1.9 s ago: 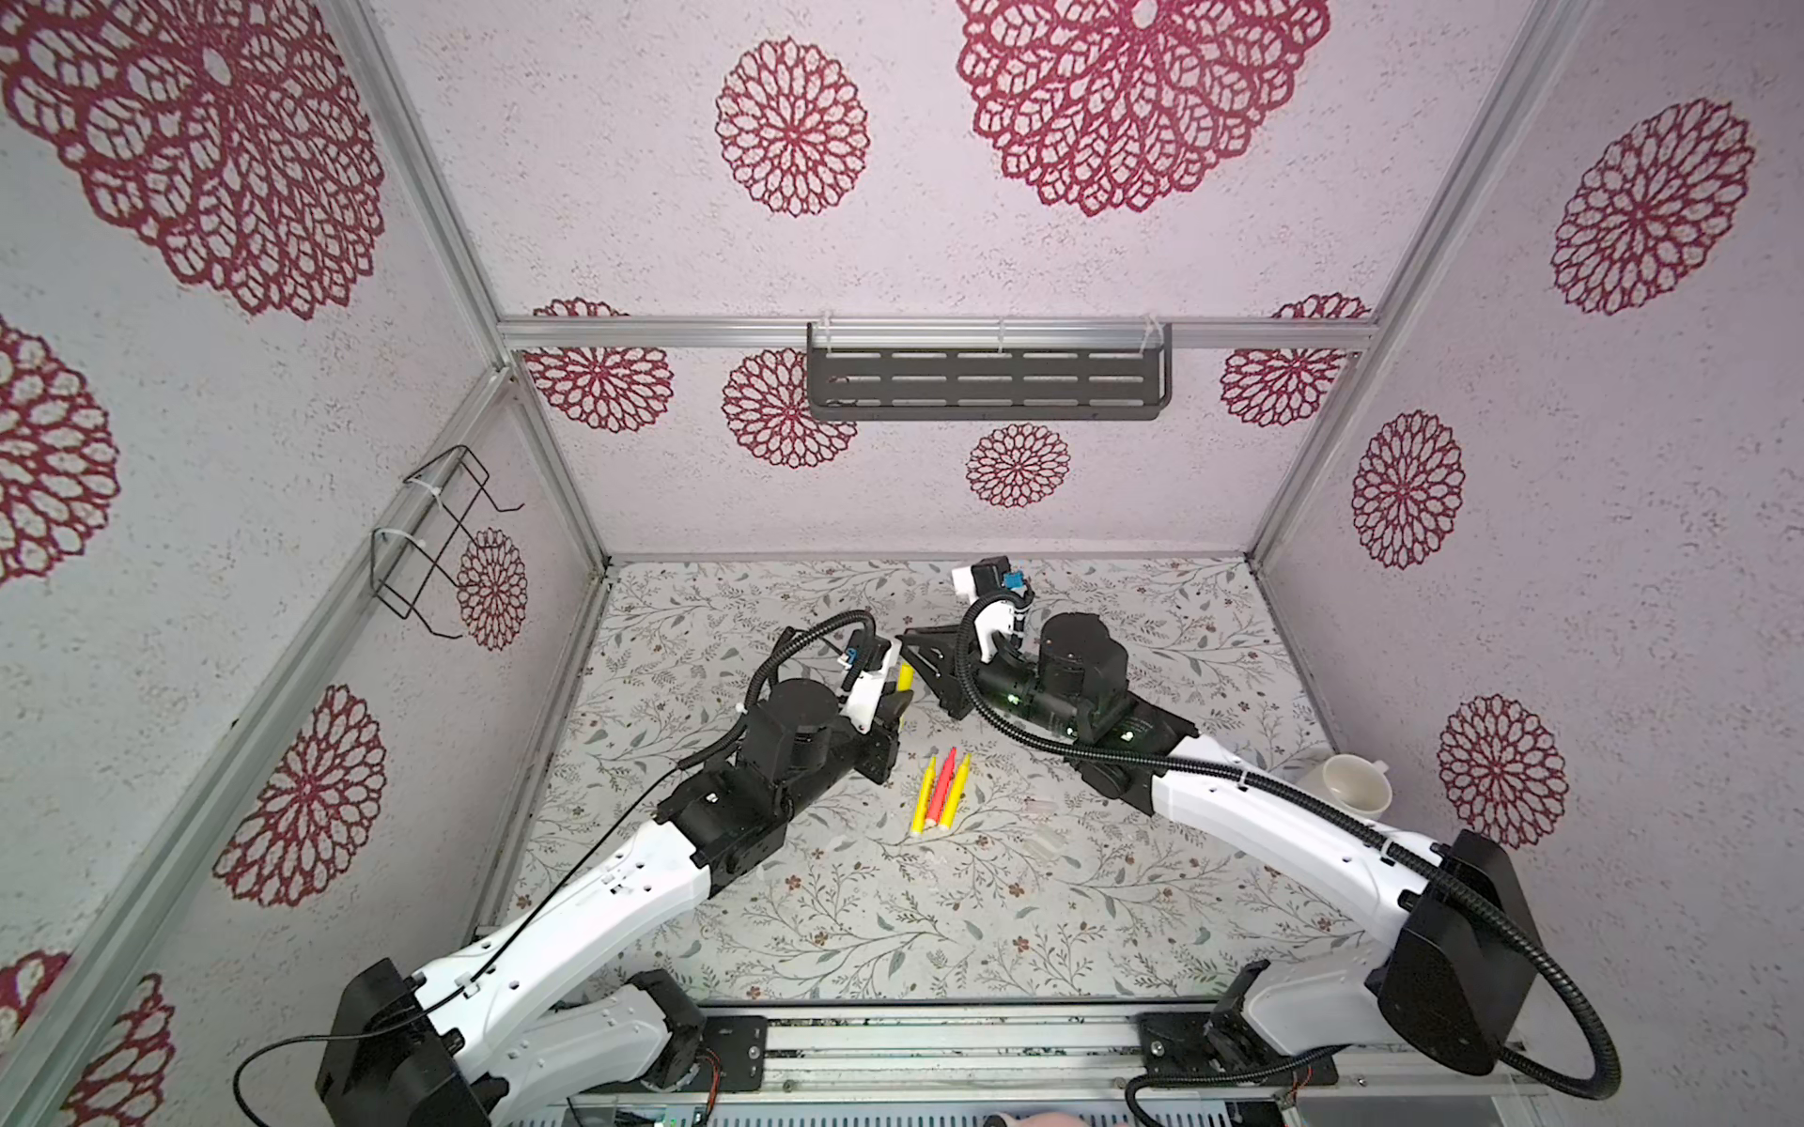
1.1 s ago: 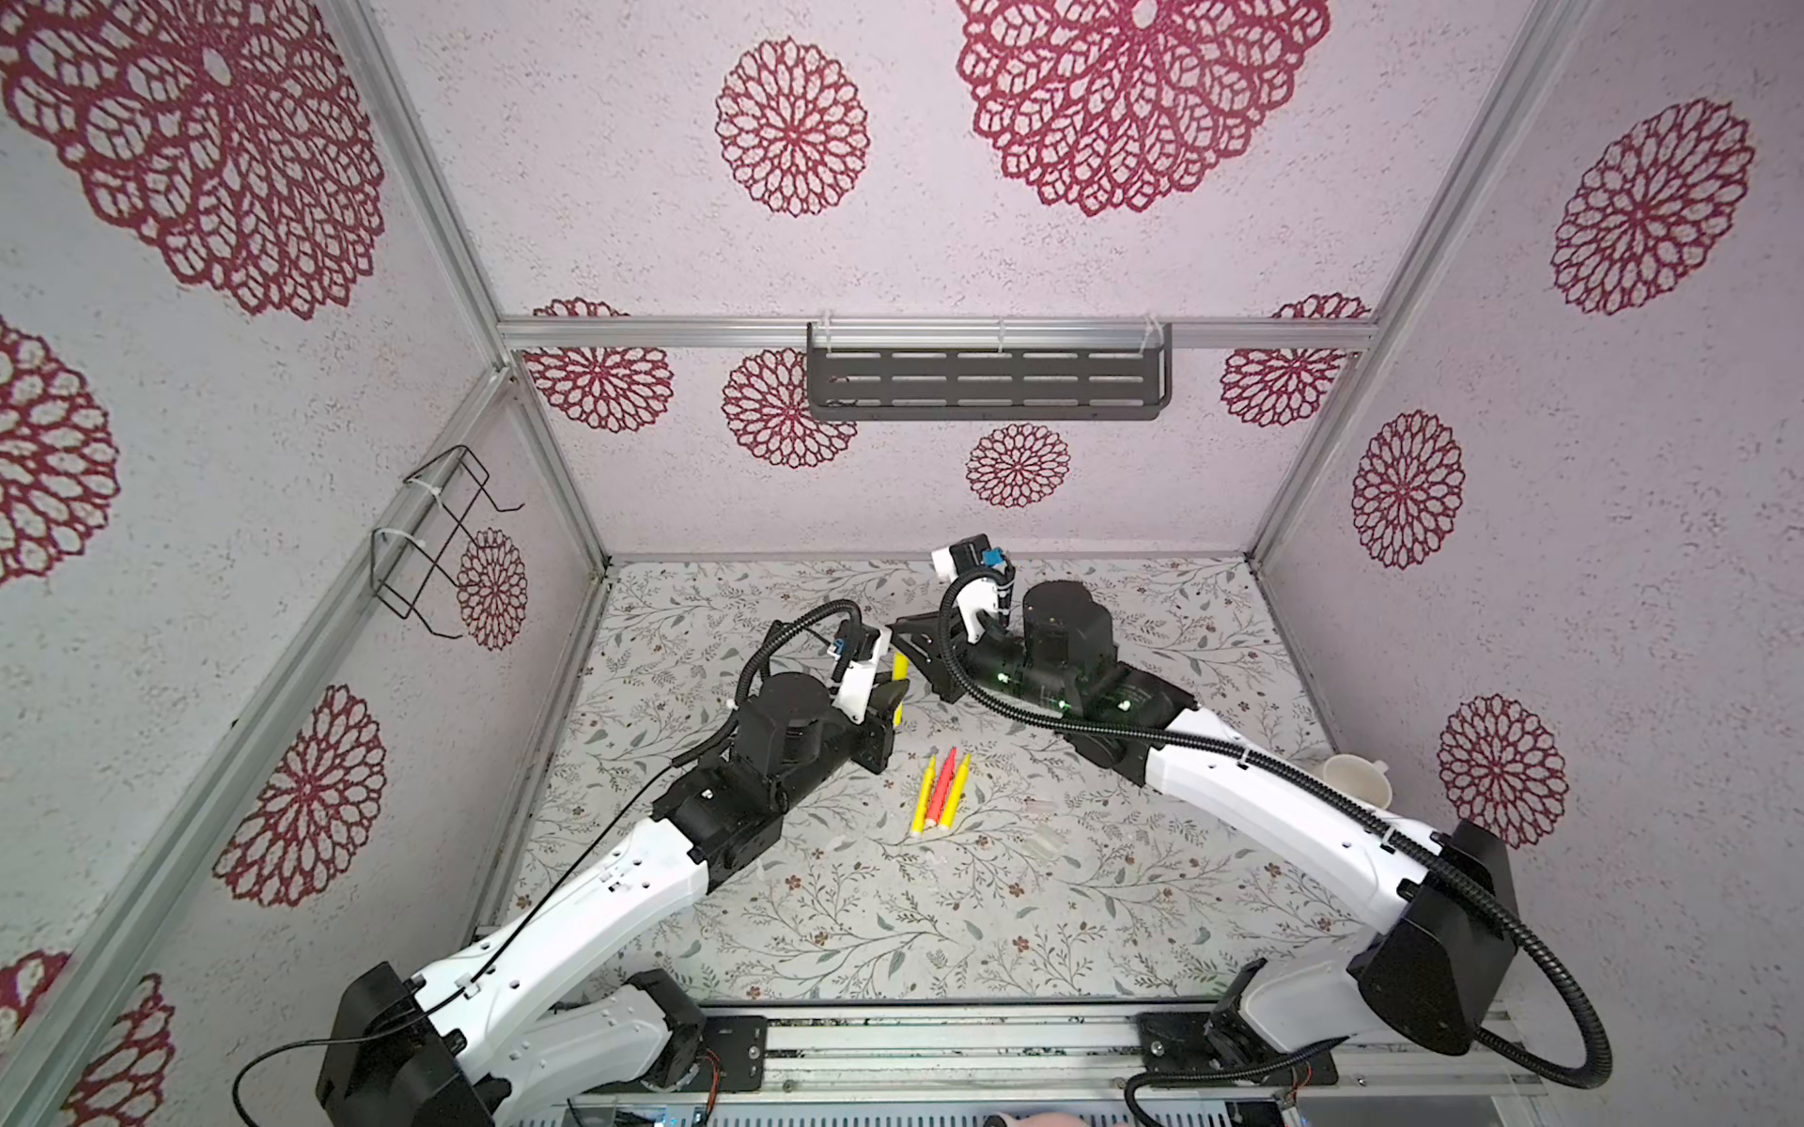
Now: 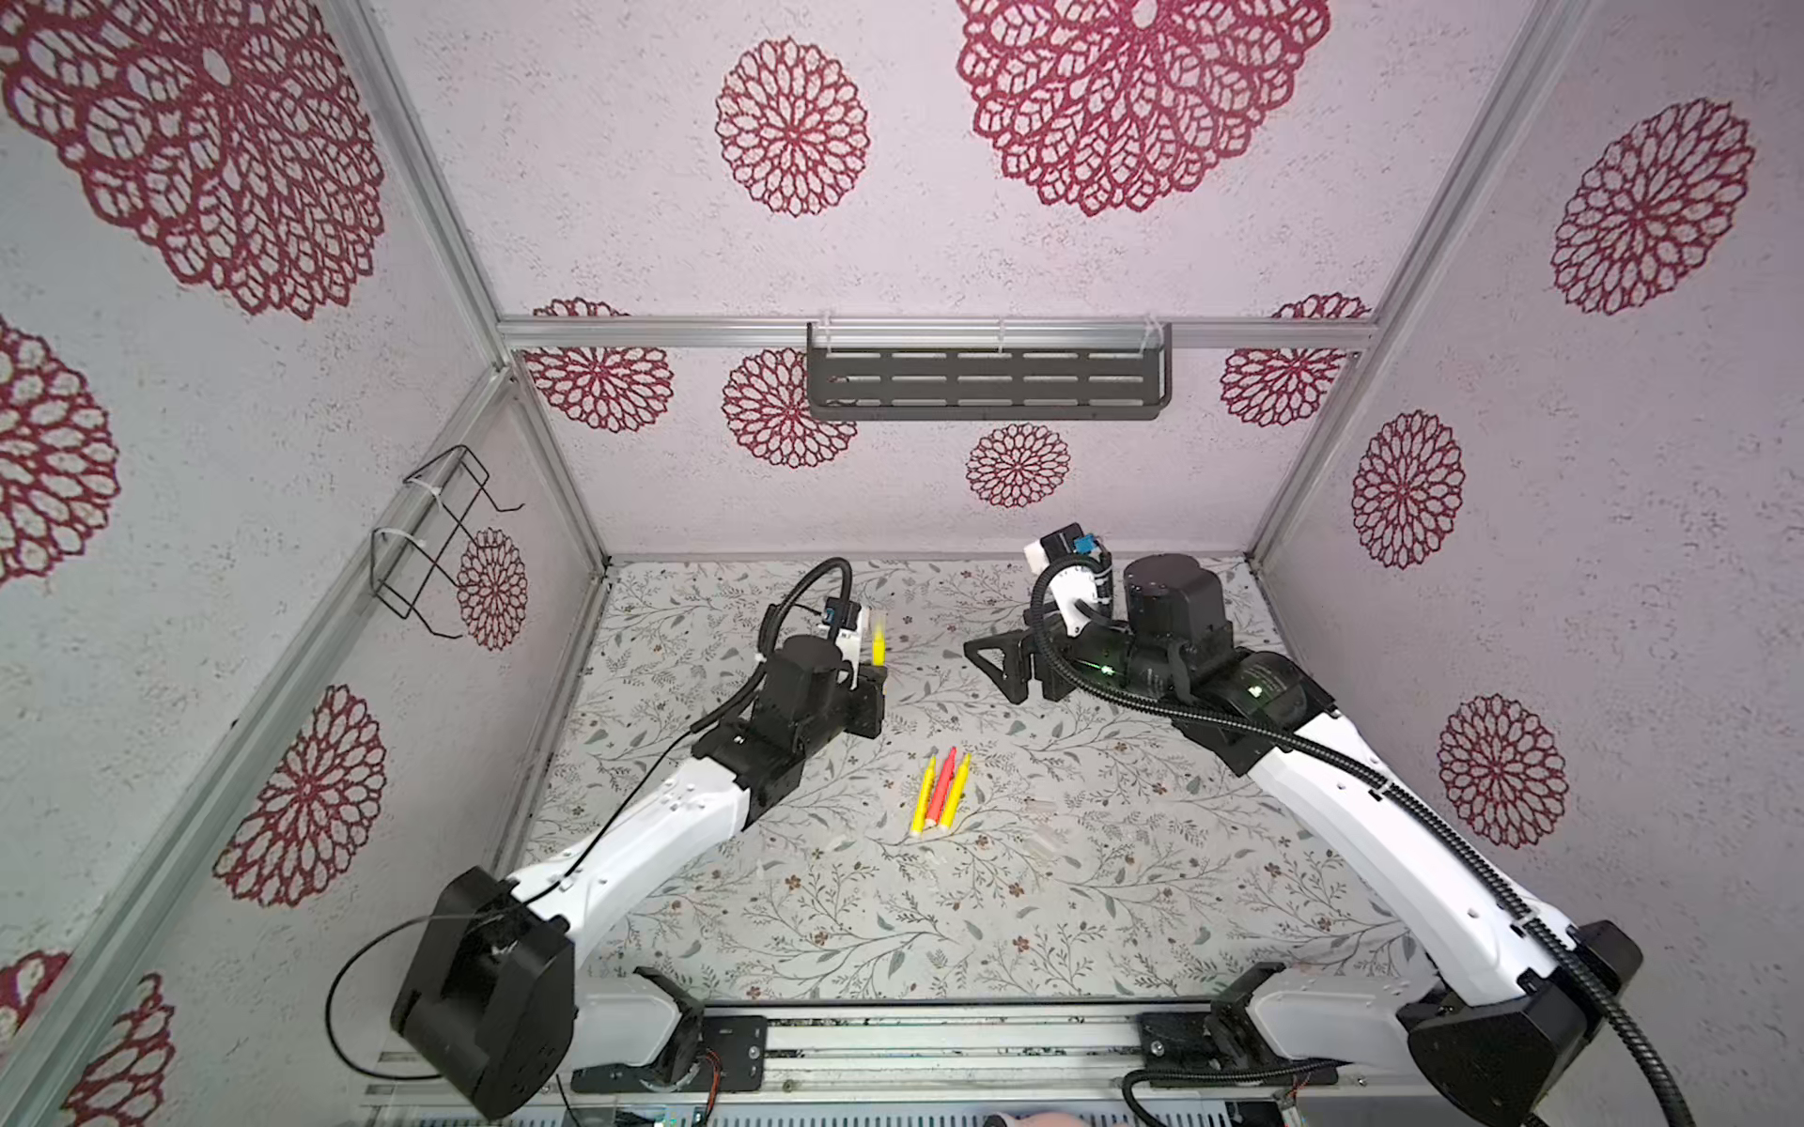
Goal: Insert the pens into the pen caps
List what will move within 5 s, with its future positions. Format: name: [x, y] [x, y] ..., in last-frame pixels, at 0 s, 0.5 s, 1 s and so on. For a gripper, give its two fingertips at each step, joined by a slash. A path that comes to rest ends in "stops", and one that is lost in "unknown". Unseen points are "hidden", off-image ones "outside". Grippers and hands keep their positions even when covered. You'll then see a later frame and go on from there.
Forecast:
yellow highlighter pen: [877, 654] [803, 727] [790, 740] [785, 736] hidden [784, 735] stops
clear pen cap: [877, 620] hidden hidden hidden hidden [781, 704] stops
robot's left gripper: [872, 670]/[882, 673] [800, 718]/[809, 718] [783, 731]/[792, 729] [752, 731]/[801, 721] [874, 690]/[922, 697] [901, 758]/[935, 767] [904, 779]/[935, 788] [904, 784]/[933, 793] stops
robot's right gripper: [969, 647]/[1025, 615] [967, 665]/[1024, 636] [962, 665]/[1017, 637] [960, 662]/[1014, 635] [1009, 659]/[1074, 647] [1052, 652]/[1117, 655] stops

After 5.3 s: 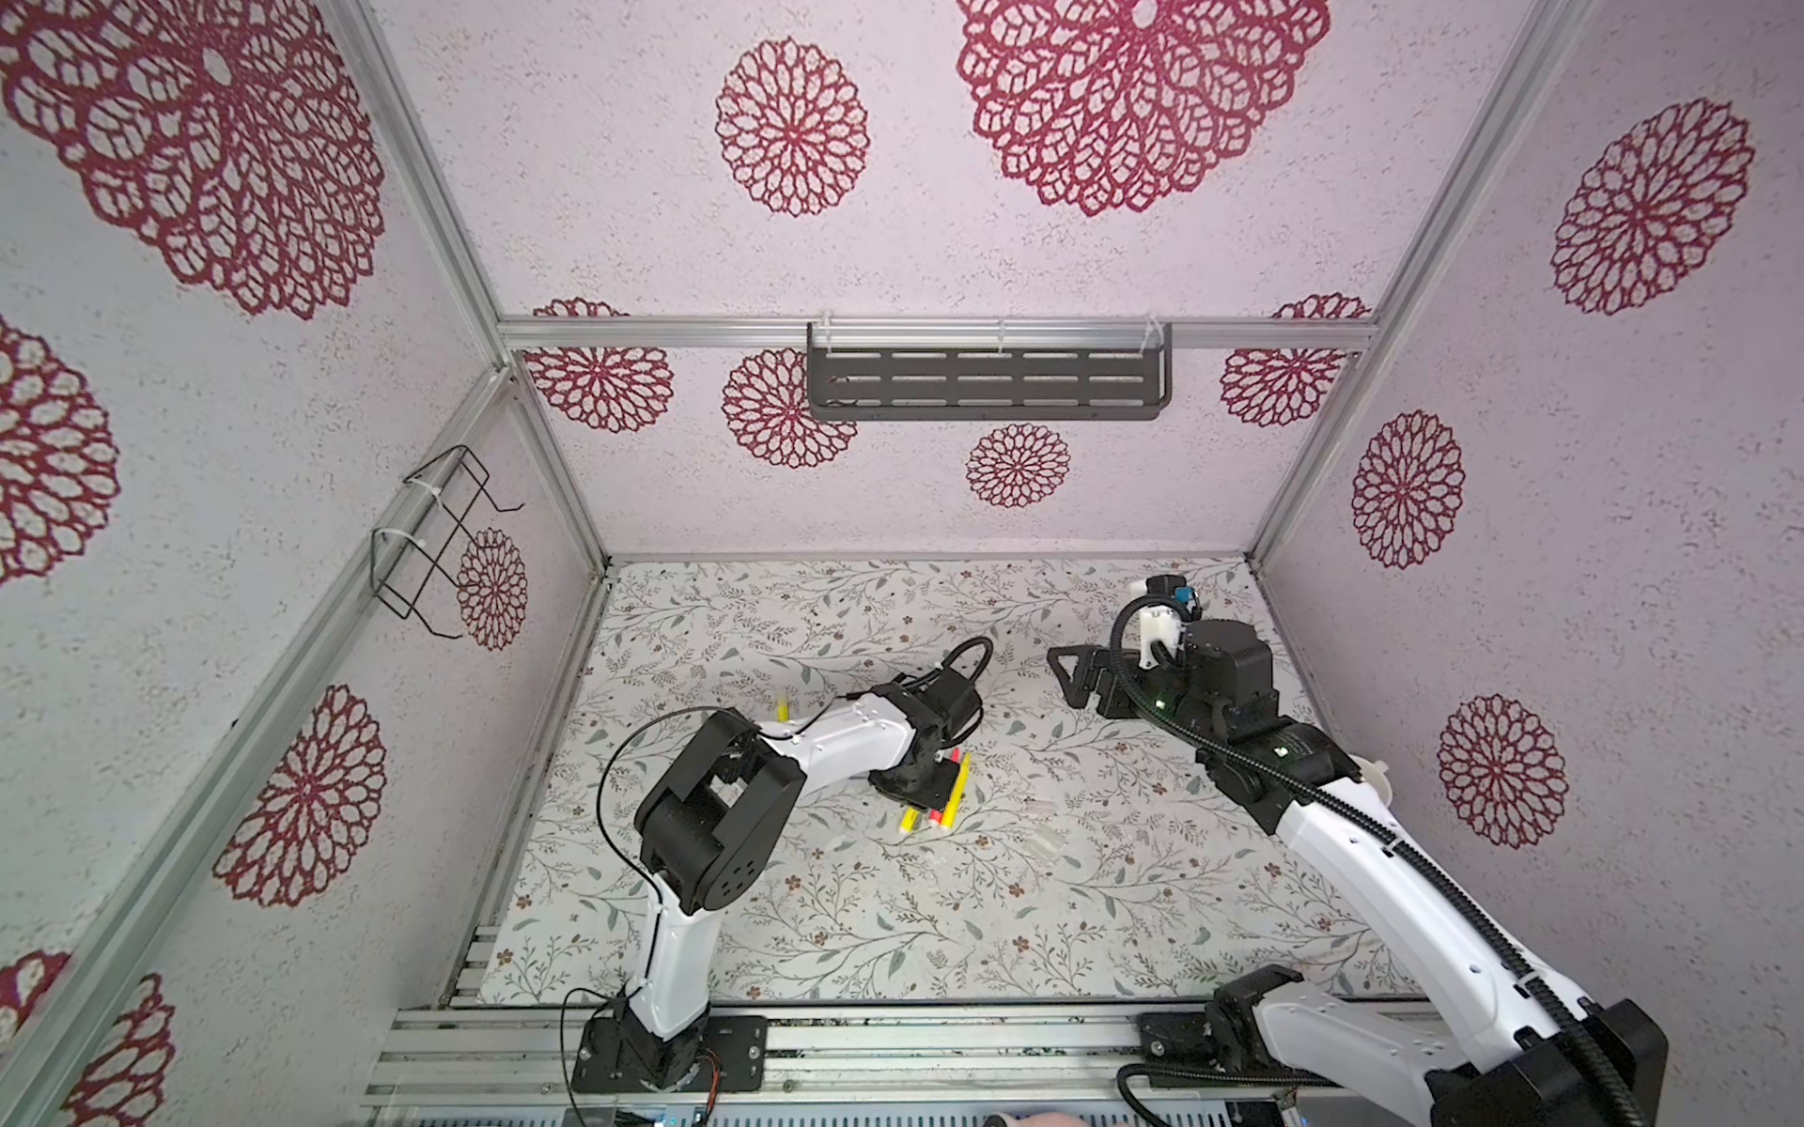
yellow highlighter pen: [919, 797] [910, 803] [898, 746] [882, 731] stops
robot's left gripper: [916, 800]/[926, 804] [906, 798]/[916, 802] [893, 741]/[903, 744] [879, 732]/[888, 734] [883, 740]/[892, 742] [884, 738]/[893, 740] [884, 738]/[893, 740] [884, 738]/[893, 740] [883, 733]/[892, 735] stops
robot's right gripper: [1052, 653]/[1111, 657] [1054, 658]/[1112, 660] [1012, 770]/[1064, 756] [1020, 837]/[1055, 820] [1025, 848]/[1050, 833] [1027, 855]/[1046, 842] [1029, 860]/[1046, 847] [1029, 861]/[1040, 853] [993, 809]/[1002, 803] [984, 759]/[991, 750] [994, 845]/[994, 832]

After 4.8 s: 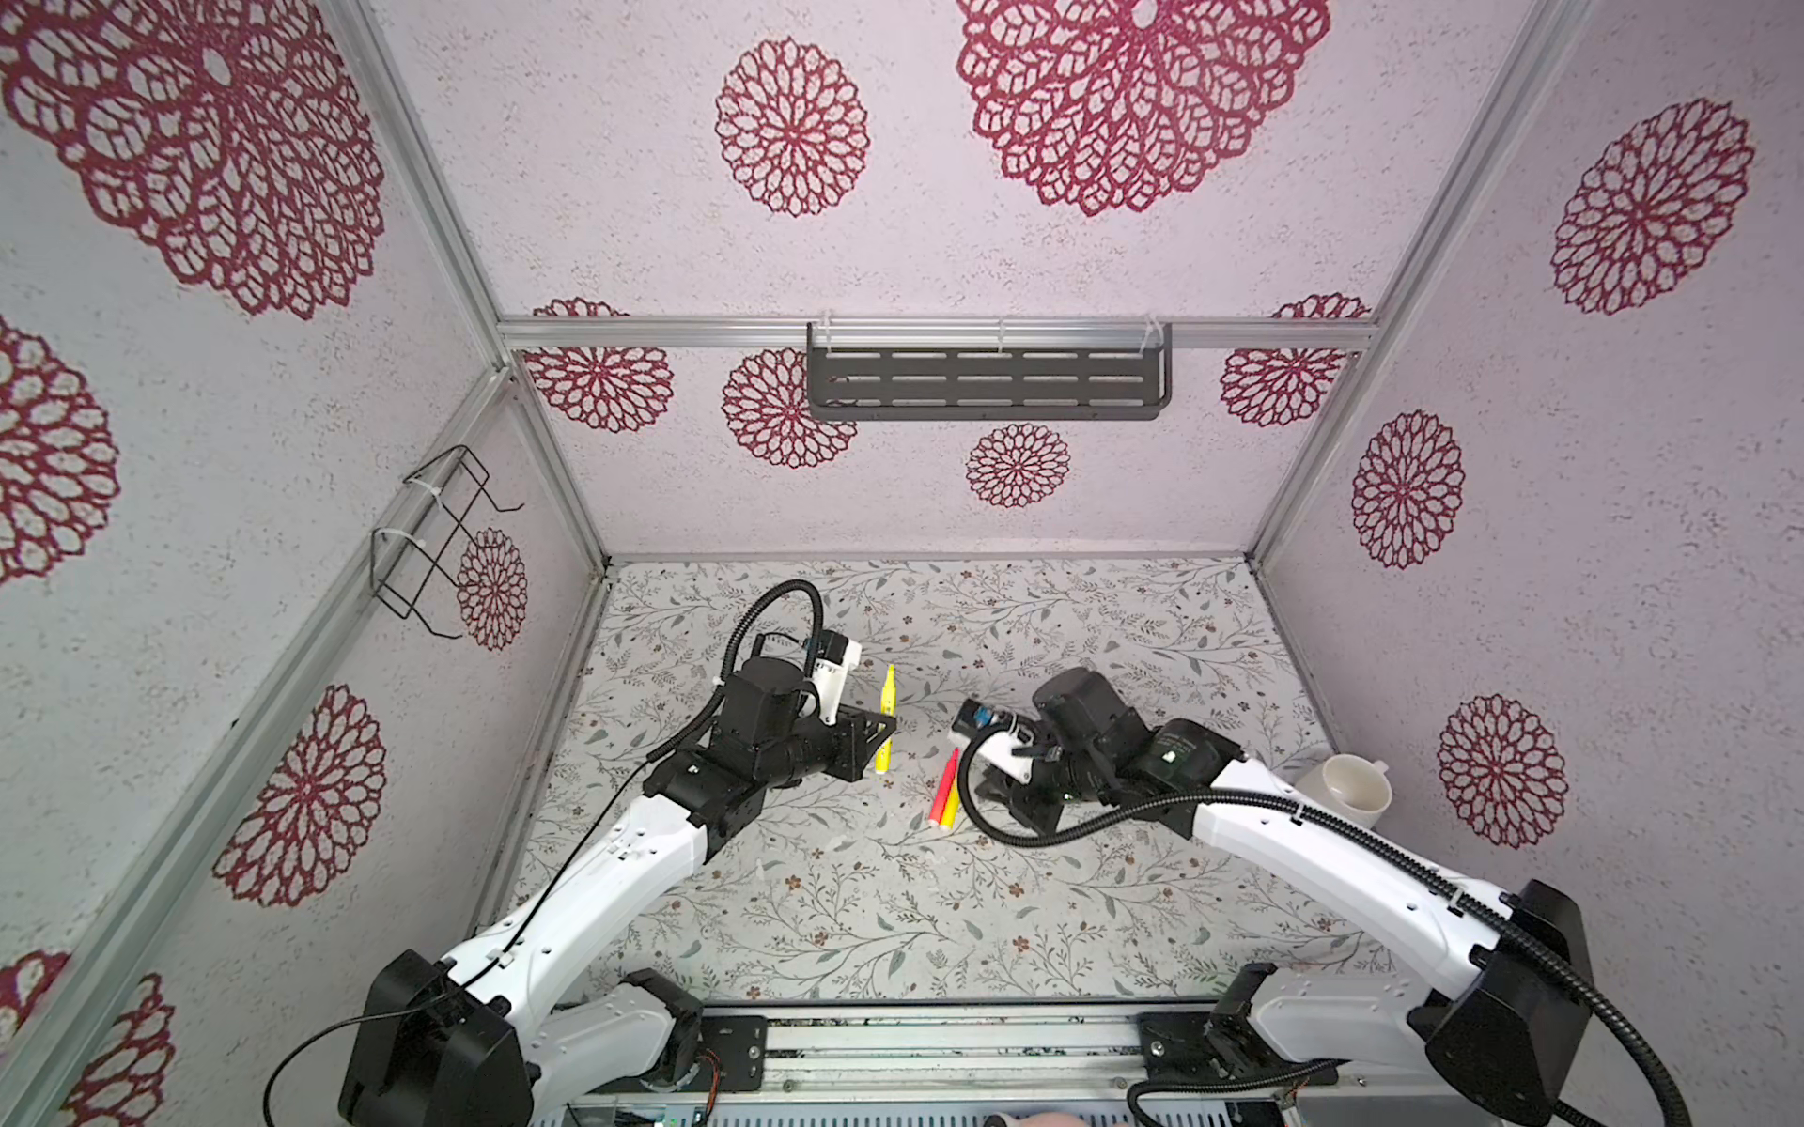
robot's right gripper: [980, 791]/[985, 780] [1004, 871]/[1002, 858] [1005, 901]/[1001, 889] [1010, 928]/[987, 856] [913, 753]/[973, 704] [973, 780]/[1038, 826] [983, 819]/[1034, 885] [1001, 868]/[1034, 915] [995, 872]/[1018, 908] [991, 874]/[1011, 905] [989, 878]/[1003, 898]

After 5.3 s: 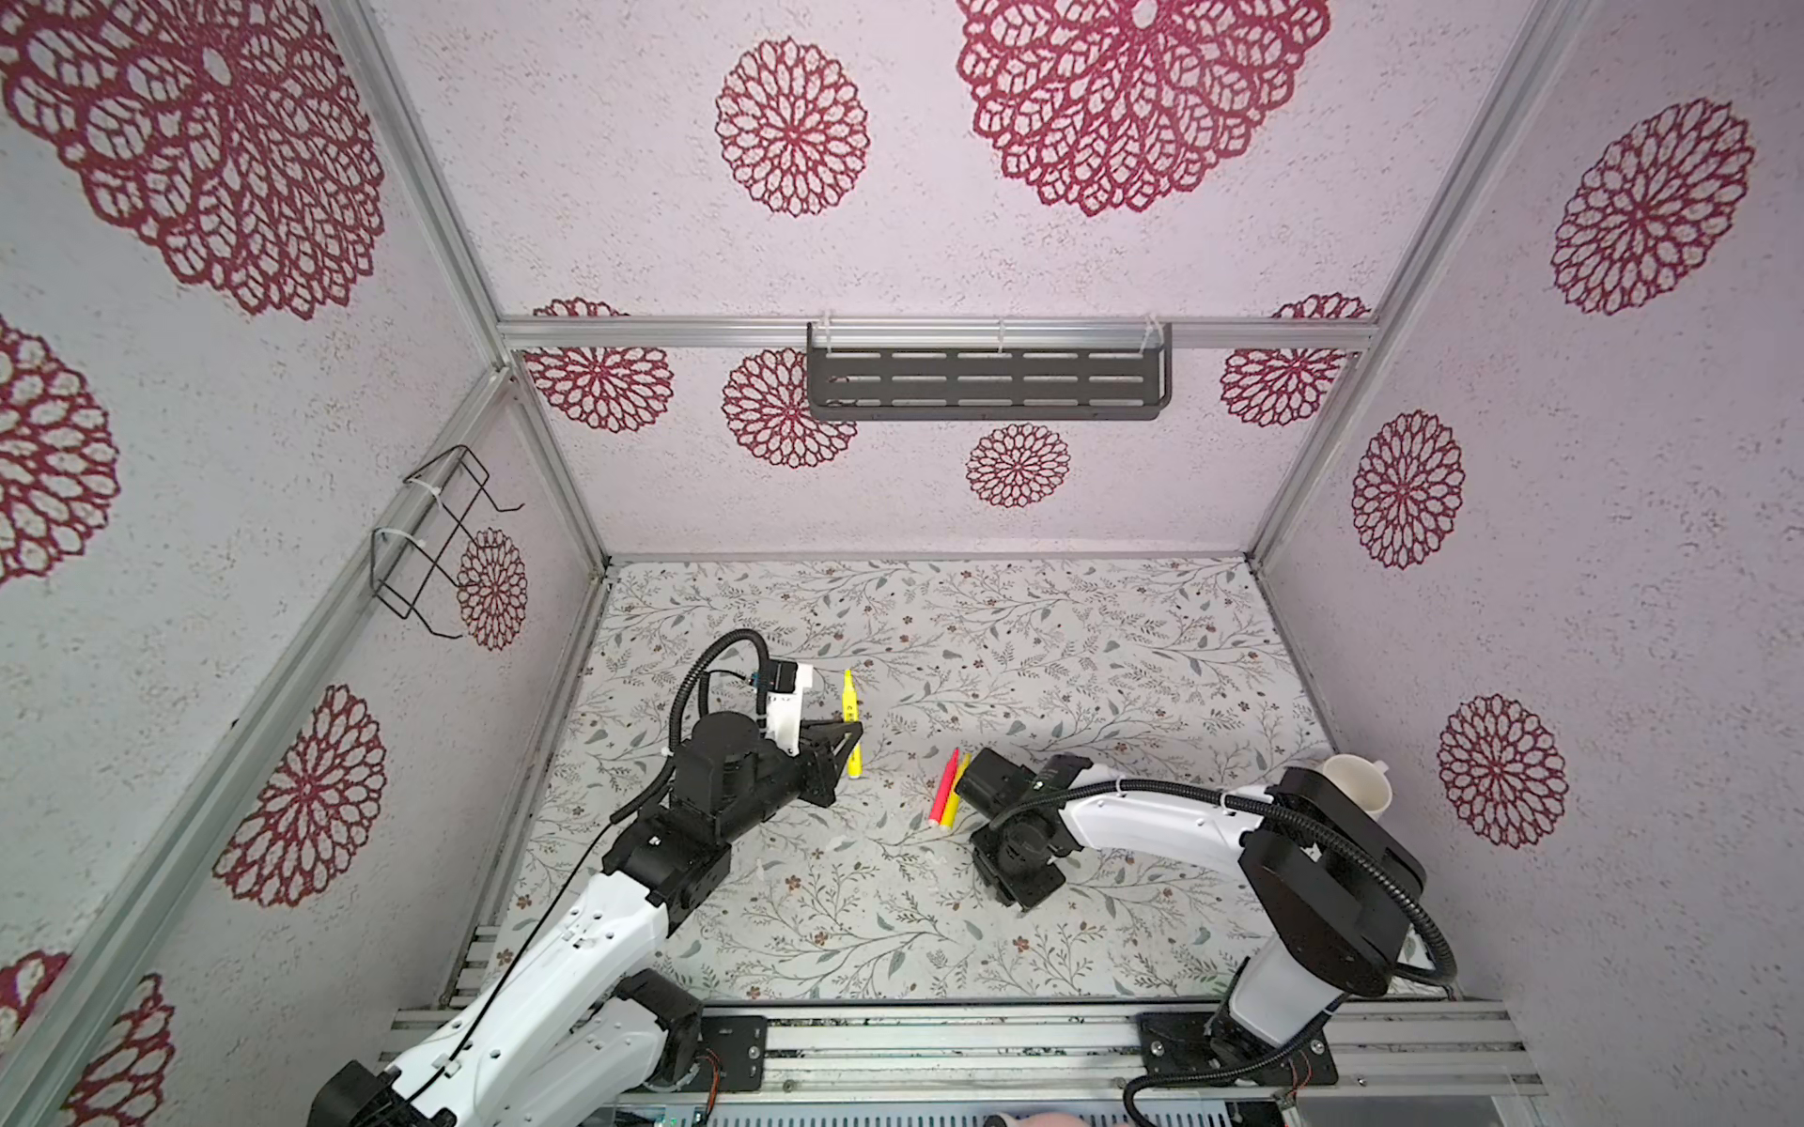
yellow highlighter pen: [851, 724] [879, 714] [931, 694] [968, 687] stops
clear pen cap: hidden hidden [1032, 569] [1009, 569] [996, 574] [990, 591] [993, 590] [984, 593] [987, 584] [989, 581] [987, 596]
robot's left gripper: [851, 727]/[860, 729] [854, 733]/[863, 736] [926, 703]/[934, 708] [980, 683]/[987, 691] stops
robot's right gripper: [992, 881]/[1004, 897] [1006, 844]/[1015, 852] [1052, 595]/[1061, 599] [998, 567]/[999, 565] [994, 577]/[991, 573] [987, 600]/[987, 595] [991, 593]/[992, 589] [981, 599]/[982, 594] [988, 582]/[990, 577] [987, 588]/[990, 583] [980, 607]/[983, 603]

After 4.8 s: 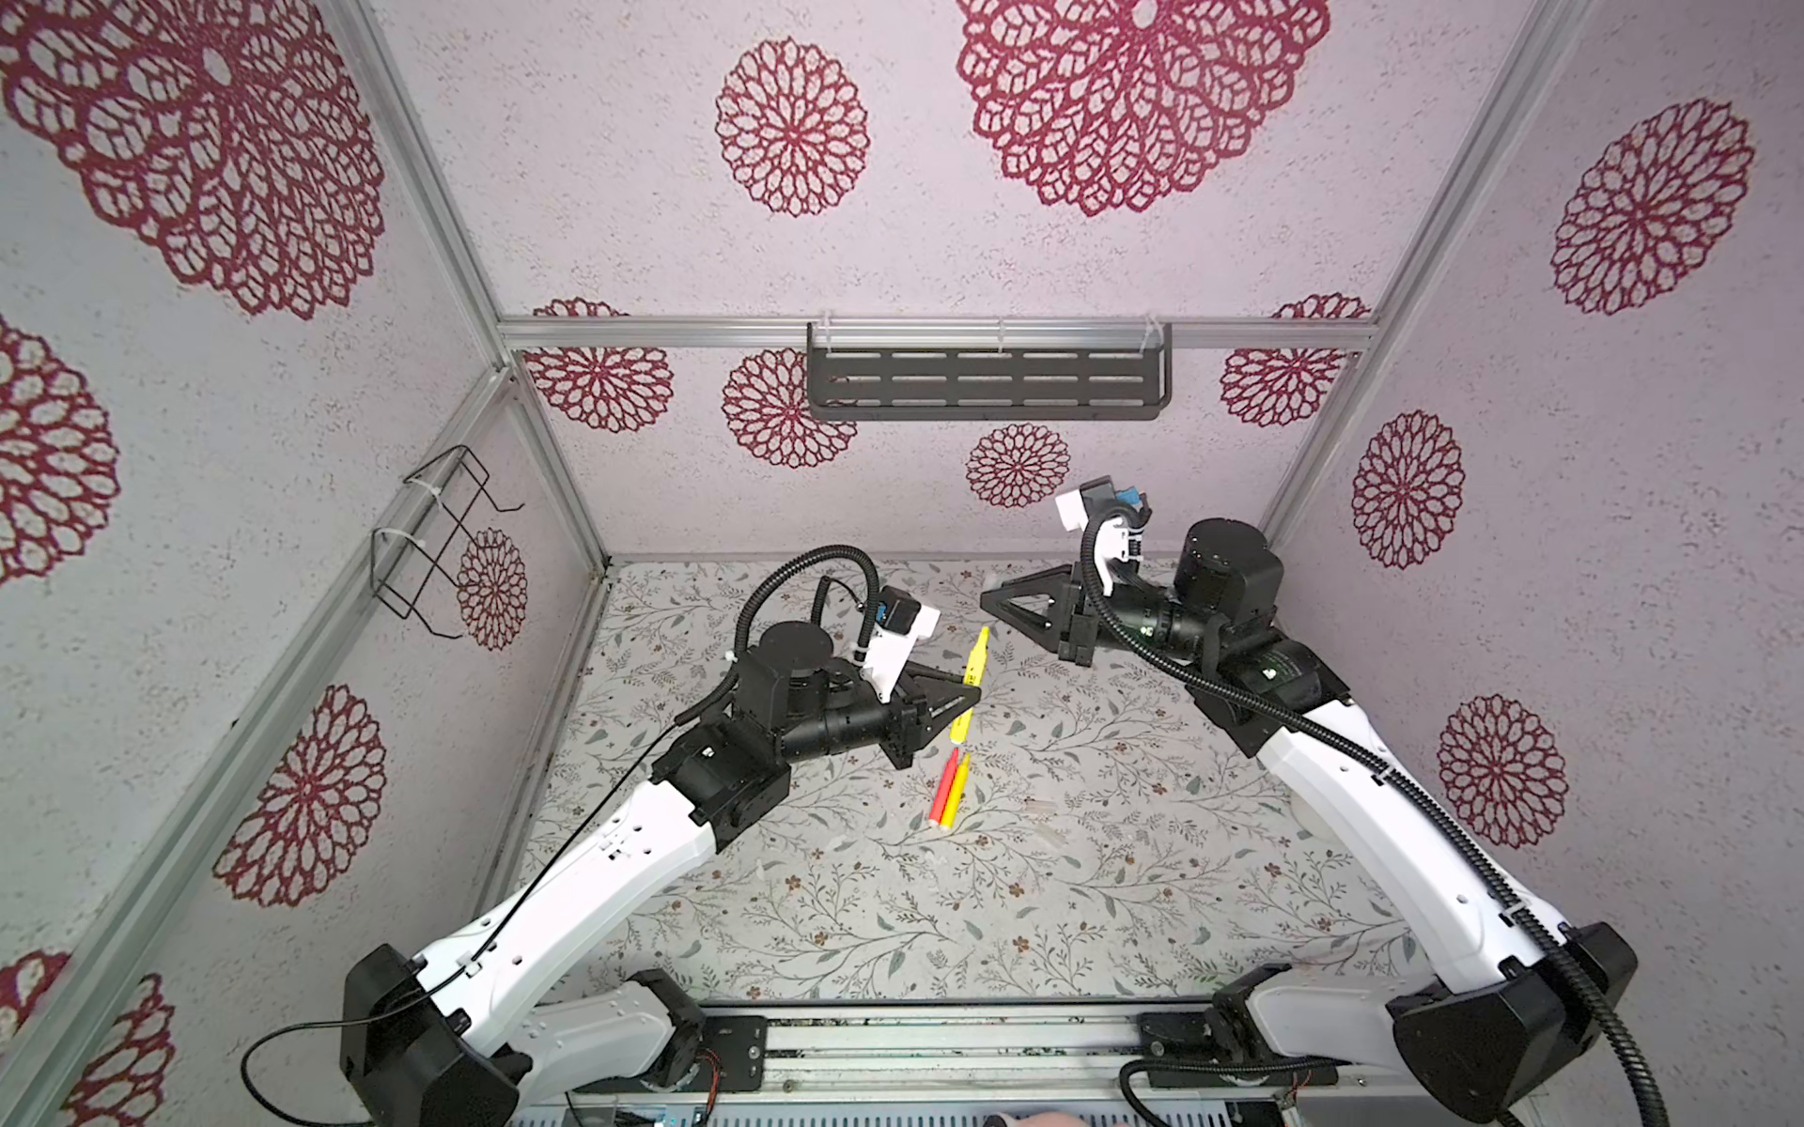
yellow highlighter pen: [970, 685] [970, 685] [967, 680] [967, 681] [965, 684] [962, 686] [959, 696] [956, 701] [952, 699] [946, 705] [942, 714]
clear pen cap: [987, 592] [987, 603] [987, 601] [982, 602] [979, 605] [976, 611] [974, 629] [968, 640] [961, 640] [954, 646] [953, 655]
robot's right gripper: [984, 598]/[986, 593] [984, 610]/[987, 605] [986, 606]/[989, 602] [981, 608]/[985, 603] [978, 610]/[981, 605] [973, 617]/[977, 612] [967, 643]/[971, 637] [965, 647]/[969, 640] [957, 653]/[961, 646] [949, 656]/[953, 649] [944, 665]/[946, 657]

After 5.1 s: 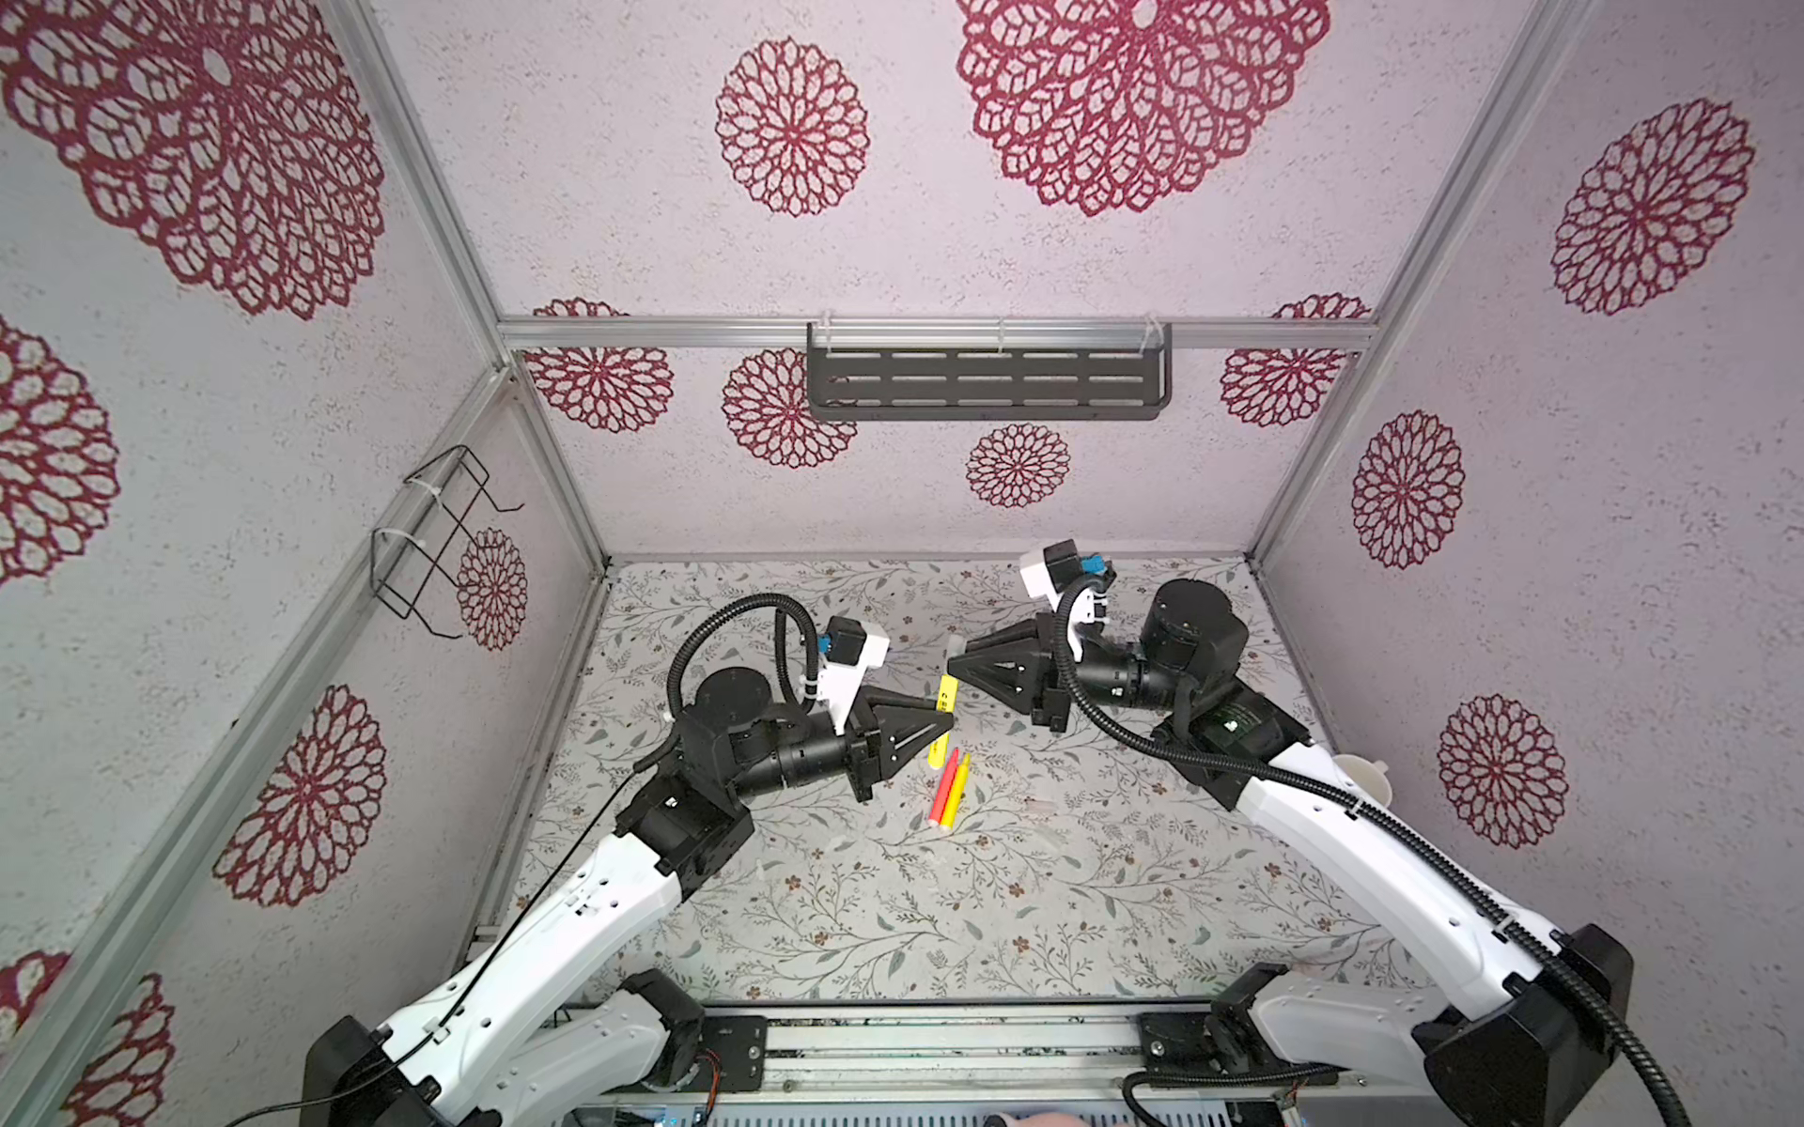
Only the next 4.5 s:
yellow highlighter pen: [942, 716] [936, 713] [936, 693] [919, 722] [919, 730] [932, 698] [933, 696] [931, 684] [935, 689] [902, 663]
clear pen cap: [953, 656] [958, 651] [970, 635] [947, 664] [941, 672] [955, 644] [951, 644] [947, 635] [942, 632] [900, 606]
robot's left gripper: [942, 705]/[947, 713] [936, 700]/[940, 708] [941, 682]/[941, 689] [930, 644]/[928, 650] [893, 607]/[892, 623] [885, 630]/[907, 656] [912, 663]/[935, 687] [932, 671]/[951, 694] [942, 677]/[949, 686] [906, 649]/[915, 653]
robot's right gripper: [948, 667]/[949, 658] [956, 661]/[955, 652] [962, 644]/[961, 634] [956, 667]/[953, 655] [933, 696]/[931, 688] [952, 651]/[952, 642] [947, 656]/[948, 645] [945, 647]/[946, 637] [941, 643]/[942, 633] [981, 620]/[1021, 569]

